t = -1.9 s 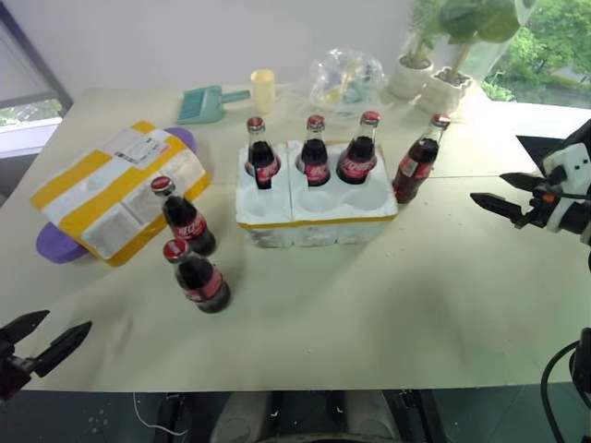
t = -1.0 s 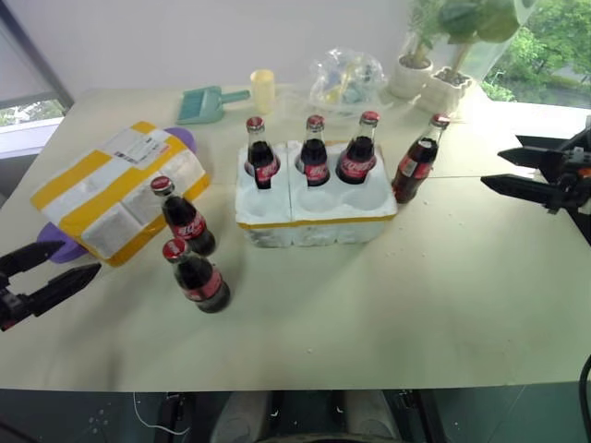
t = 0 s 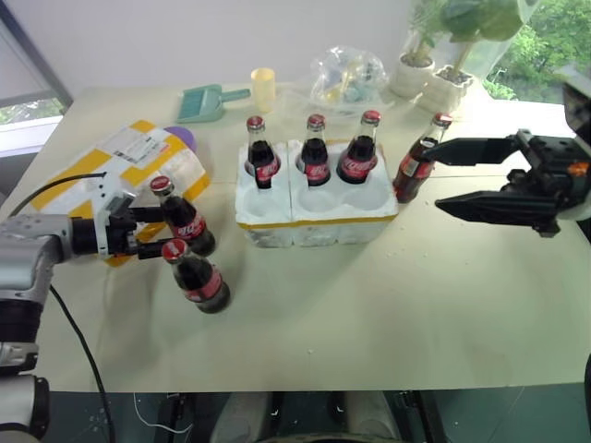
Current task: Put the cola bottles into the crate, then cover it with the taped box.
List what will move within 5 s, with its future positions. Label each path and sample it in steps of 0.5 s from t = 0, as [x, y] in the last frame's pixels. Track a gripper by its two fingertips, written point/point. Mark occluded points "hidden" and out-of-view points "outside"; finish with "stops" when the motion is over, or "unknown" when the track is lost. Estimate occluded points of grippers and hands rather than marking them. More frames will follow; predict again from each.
glass cola bottle: [185, 218] [182, 215] [203, 185] [225, 155] [244, 138] [258, 178] [263, 188] stops
glass cola bottle: [199, 276] [199, 276] [199, 276] [199, 276] [199, 276] [199, 276] [199, 276] [199, 276] [199, 276] [199, 276] [210, 254]
left gripper: [181, 213]/[188, 243] [192, 210]/[203, 234] [212, 183]/[225, 209] [232, 156]/[246, 183] [249, 141]/[263, 169] [252, 165]/[262, 200] [203, 177]/[207, 216] [164, 221]/[161, 267] [179, 252]/[179, 299] [201, 256]/[207, 298] [218, 242]/[232, 278]
right gripper: [421, 154]/[434, 202] [422, 161]/[431, 208] [428, 162]/[431, 208] [434, 164]/[431, 209] [440, 164]/[431, 209] [428, 161]/[417, 205] [415, 160]/[406, 202] [403, 166]/[398, 208] [403, 172]/[403, 216] [407, 174]/[410, 220] [401, 174]/[403, 218]

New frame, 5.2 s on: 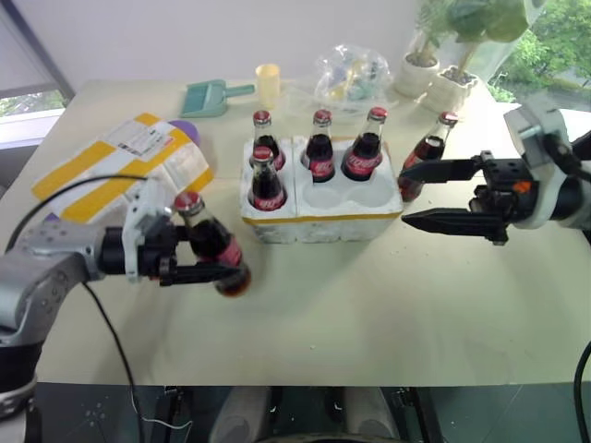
glass cola bottle: [215, 246] [283, 166] [316, 148] [320, 155] [318, 156] [303, 186] [331, 166] [318, 166] [325, 185] [320, 187] [320, 187]
left gripper: [224, 236]/[242, 269] [294, 162]/[314, 193] [324, 143]/[347, 168] [322, 145]/[348, 173] [322, 148]/[347, 174] [312, 183]/[335, 206] [340, 158]/[364, 182] [321, 156]/[346, 179] [318, 152]/[348, 185] [274, 106]/[298, 148] [202, 154]/[210, 193]
right gripper: [399, 174]/[401, 218] [404, 178]/[403, 221] [413, 183]/[408, 225] [417, 183]/[411, 225] [419, 180]/[411, 222] [420, 181]/[414, 222] [416, 186]/[409, 226] [419, 188]/[411, 229] [423, 184]/[414, 225] [442, 174]/[423, 209] [452, 169]/[423, 187]

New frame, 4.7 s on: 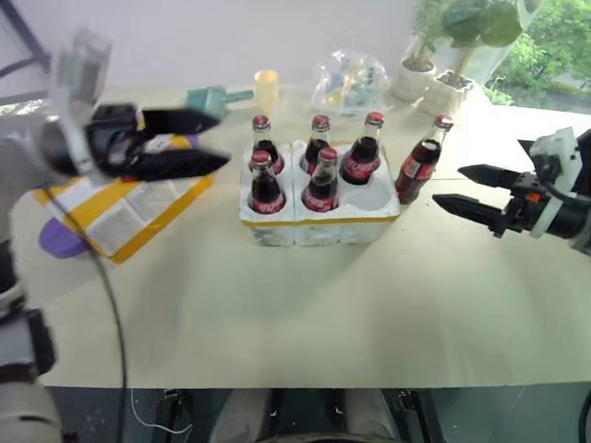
glass cola bottle: [419, 161] [419, 161] [416, 160] [412, 160] [430, 118] [404, 129] [363, 174] [360, 185] [368, 187] [374, 187] [374, 187]
left gripper: [221, 120]/[231, 159] [189, 177]/[196, 216] [190, 175]/[198, 214] [192, 173]/[200, 213] [197, 172]/[205, 213] [200, 172]/[208, 214] [200, 175]/[209, 216] [165, 180]/[185, 220] outside outside [50, 223]/[66, 242]
right gripper: [457, 170]/[431, 197] [448, 169]/[418, 181] [432, 166]/[405, 176] [416, 163]/[392, 171] [423, 122]/[399, 132] [399, 134]/[374, 148] [367, 170]/[339, 193] [405, 152]/[392, 189] [417, 142]/[415, 183] [422, 141]/[428, 185] [429, 144]/[437, 191]

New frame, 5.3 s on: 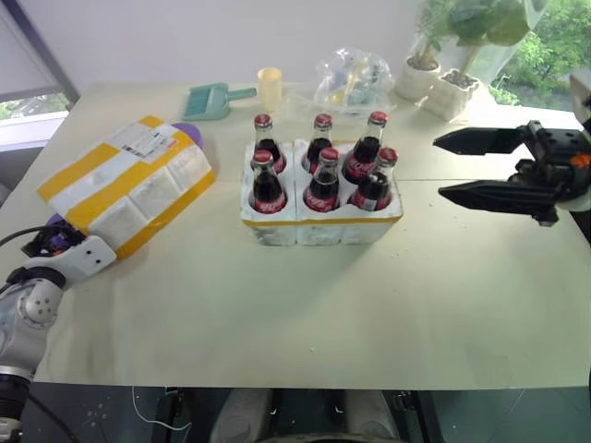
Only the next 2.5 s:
foam box with yellow tape: [122, 190] [156, 133] [245, 14] [310, 108] [313, 134] [313, 156]
left gripper: [66, 221]/[74, 236] [82, 167]/[88, 179] [129, 42]/[135, 57] [203, 99]/[204, 111] [161, 119]/[177, 143] [104, 132]/[139, 171]
right gripper: [432, 143]/[438, 190] [438, 145]/[437, 188] [448, 151]/[439, 188] [456, 149]/[442, 186] [455, 150]/[441, 187] [451, 155]/[437, 190]

